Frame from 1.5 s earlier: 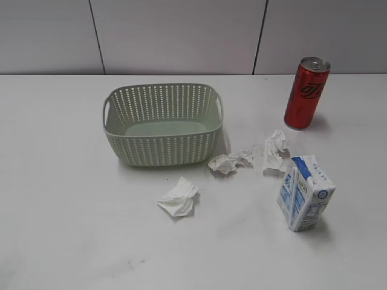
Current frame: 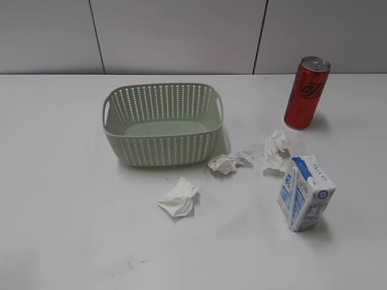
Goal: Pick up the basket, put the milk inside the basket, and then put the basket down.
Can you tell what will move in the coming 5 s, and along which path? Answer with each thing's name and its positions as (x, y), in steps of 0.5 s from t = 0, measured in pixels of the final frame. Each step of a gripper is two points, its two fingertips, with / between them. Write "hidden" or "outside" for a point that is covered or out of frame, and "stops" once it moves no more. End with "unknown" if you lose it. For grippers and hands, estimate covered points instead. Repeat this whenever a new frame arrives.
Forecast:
green plastic basket: (163, 125) (163, 125) (163, 125) (163, 125) (163, 125) (158, 106) (152, 84) (116, 123) (154, 169) stops
robot's left gripper: outside outside (38, 60)/(75, 61) (87, 96)/(118, 95) (97, 126)/(122, 125) (109, 130)/(109, 130) (95, 91)/(95, 91) (52, 134)/(52, 134) (88, 166)/(88, 166) stops
robot's right gripper: outside outside outside outside outside outside outside outside outside (383, 166)/outside (304, 182)/(339, 172)

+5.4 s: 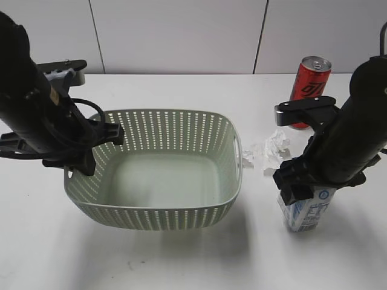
green plastic basket: (155, 169) (155, 169) (158, 167) (161, 164) (163, 163) (163, 163) (163, 164) (160, 171) (152, 168) (140, 156) (151, 126)
blue and white milk carton: (305, 193) (306, 193) (298, 146) (291, 99) (273, 73) (222, 113) (195, 139) (190, 155) (181, 157) (168, 144) (176, 116)
robot's left gripper: (90, 168)/(90, 168) (90, 168)/(90, 168) (92, 168)/(92, 168) (98, 166)/(98, 166) (98, 166)/(98, 166) (98, 166)/(98, 166) (94, 170)/(95, 170) (94, 174)/(94, 174) (93, 174)/(93, 174) (75, 160)/(75, 160) (91, 109)/(91, 109)
robot's right gripper: (288, 200)/(321, 191) (297, 195)/(317, 191) (324, 159)/(346, 155) (341, 74)/(365, 70) (228, 82)/(250, 77) (186, 137)/(203, 126) (180, 141)/(208, 120) (202, 97)/(239, 75) (338, 94)/(377, 86) outside outside

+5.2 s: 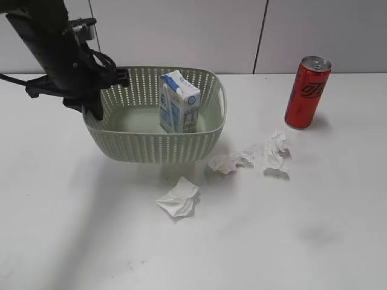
green plastic basket: (155, 114) (156, 120) (160, 124) stops
blue and white milk carton: (180, 105) (177, 111) (181, 117) stops
robot's left gripper: (99, 116)/(99, 116) (103, 124)/(103, 124) (109, 125)/(110, 125) (98, 118)/(126, 115) (21, 76)/(60, 77) outside outside outside outside stops

